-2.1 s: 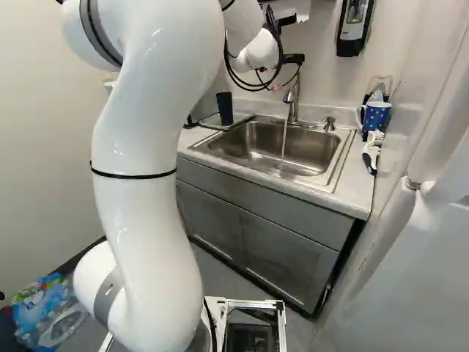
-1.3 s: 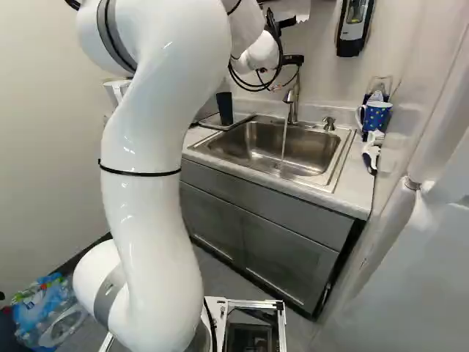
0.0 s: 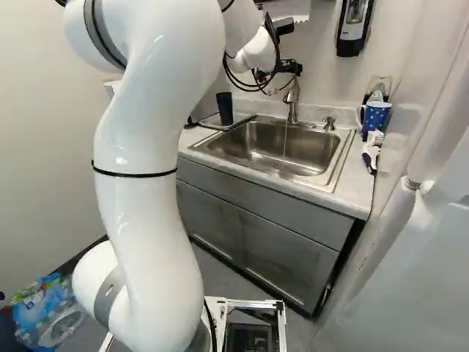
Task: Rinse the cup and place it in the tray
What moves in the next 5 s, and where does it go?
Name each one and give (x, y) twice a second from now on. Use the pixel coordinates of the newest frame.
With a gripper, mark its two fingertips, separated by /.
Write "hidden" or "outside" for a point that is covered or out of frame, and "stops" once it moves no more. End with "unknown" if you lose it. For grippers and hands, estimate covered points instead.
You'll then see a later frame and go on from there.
black robot gripper: (262, 78)/(298, 75) (262, 78)/(297, 75) (260, 76)/(296, 72) (254, 73)/(292, 69) (248, 74)/(286, 70) (243, 77)/(281, 72) (238, 81)/(275, 76) (237, 88)/(273, 83) (238, 95)/(273, 90) (239, 103)/(275, 99) (240, 112)/(277, 108)

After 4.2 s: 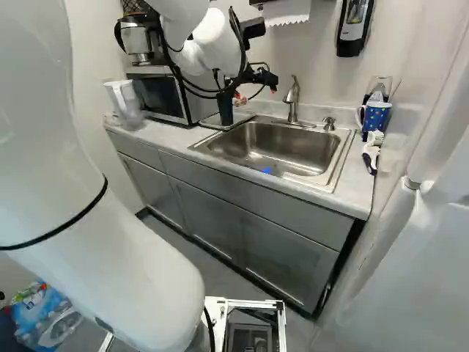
black robot gripper: (238, 98)/(273, 93) (239, 107)/(276, 102) (241, 116)/(279, 112) (243, 122)/(280, 117) (244, 121)/(281, 117) (243, 113)/(281, 109) (244, 94)/(282, 89) (246, 70)/(284, 67) (251, 57)/(288, 57) (256, 58)/(291, 58) (258, 65)/(291, 65)

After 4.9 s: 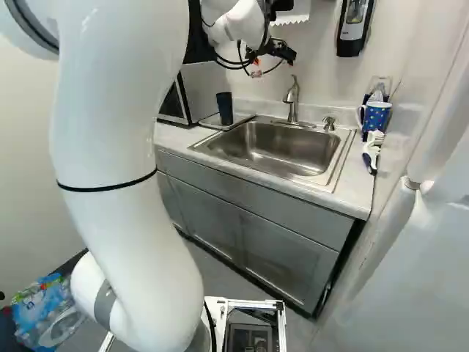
black robot gripper: (257, 65)/(291, 65) (259, 65)/(293, 65) (261, 65)/(295, 66) (262, 67)/(295, 69) (263, 70)/(295, 71) (263, 72)/(295, 73) (264, 73)/(295, 74) (264, 74)/(295, 75) (257, 70)/(289, 71) (248, 72)/(280, 73) (242, 78)/(275, 80)

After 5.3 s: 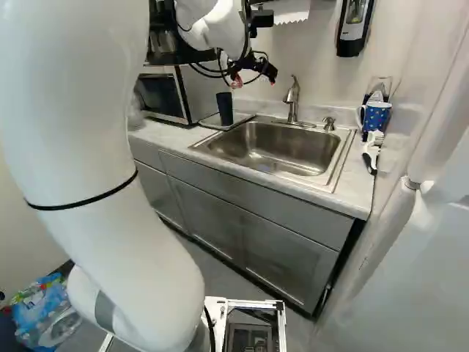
black robot gripper: (239, 83)/(273, 84) (237, 91)/(273, 93) (237, 98)/(273, 100) stops

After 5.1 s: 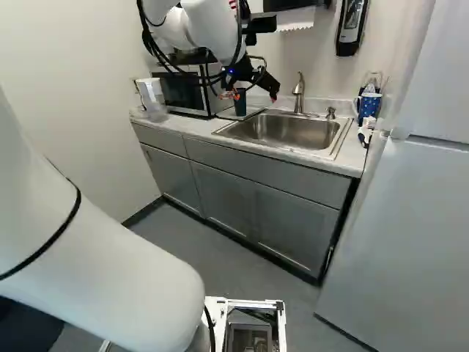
black robot gripper: (237, 100)/(273, 103) (237, 100)/(273, 103) (237, 99)/(273, 103) (237, 99)/(273, 103) (236, 99)/(273, 104) (235, 100)/(272, 105) (231, 107)/(267, 111) (225, 117)/(260, 121) (217, 129)/(251, 134) (209, 141)/(244, 146) (205, 151)/(239, 156)

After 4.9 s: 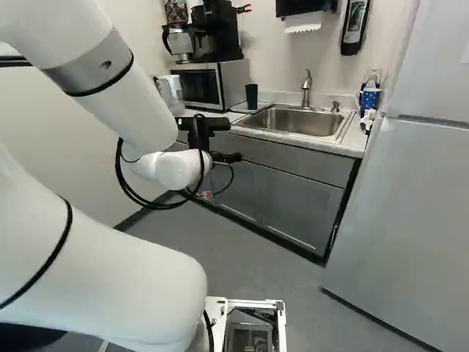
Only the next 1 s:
black robot gripper: (206, 150)/(240, 155) (203, 155)/(237, 160) (201, 160)/(234, 165)

